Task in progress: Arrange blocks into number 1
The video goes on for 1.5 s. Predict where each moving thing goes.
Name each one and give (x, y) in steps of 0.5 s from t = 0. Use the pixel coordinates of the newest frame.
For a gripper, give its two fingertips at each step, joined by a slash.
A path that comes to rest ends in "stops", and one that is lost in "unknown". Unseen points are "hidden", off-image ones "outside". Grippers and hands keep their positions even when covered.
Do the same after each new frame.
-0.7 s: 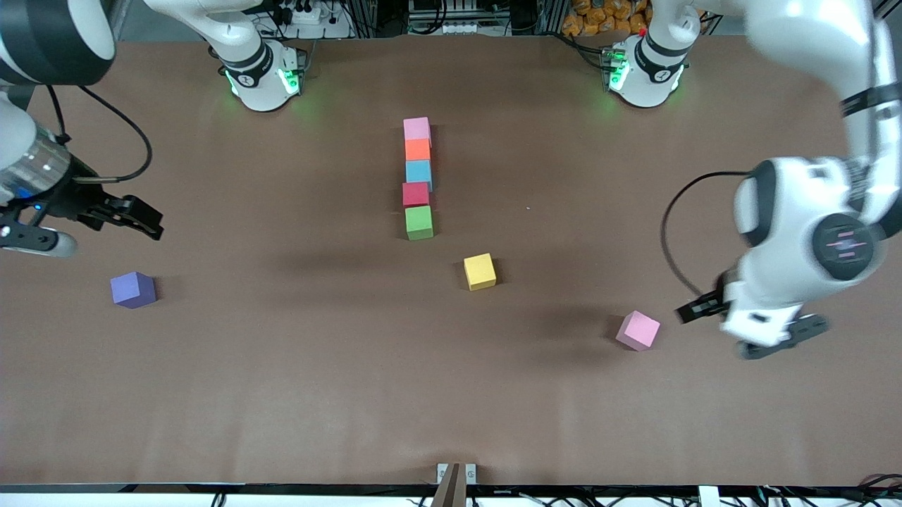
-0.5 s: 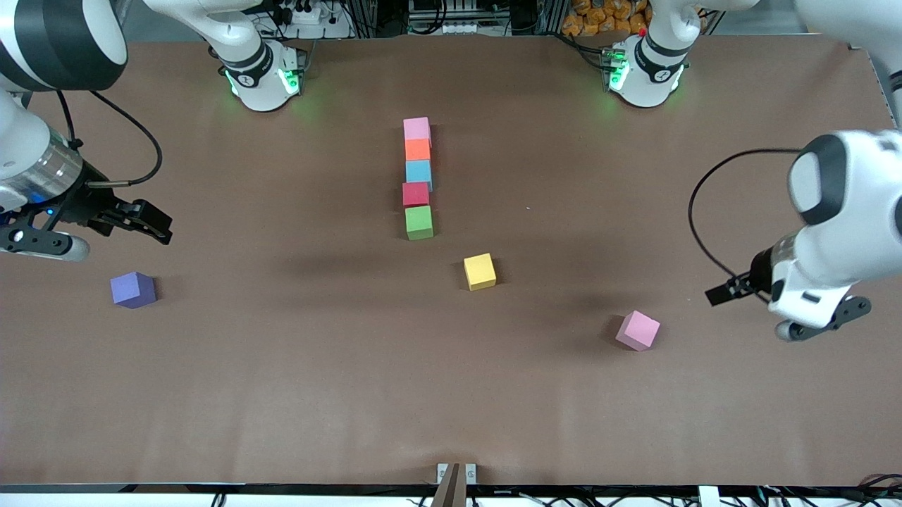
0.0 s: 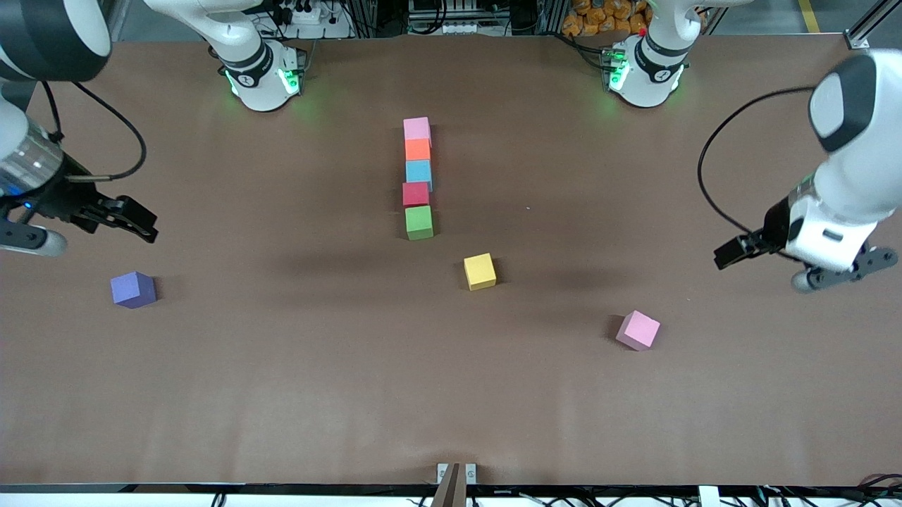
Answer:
robot's left gripper: (720, 265)/(766, 250) (737, 225)/(793, 217) (740, 181)/(800, 179) (752, 169)/(815, 170)
robot's right gripper: (98, 229)/(153, 238) (71, 207)/(129, 216) stops

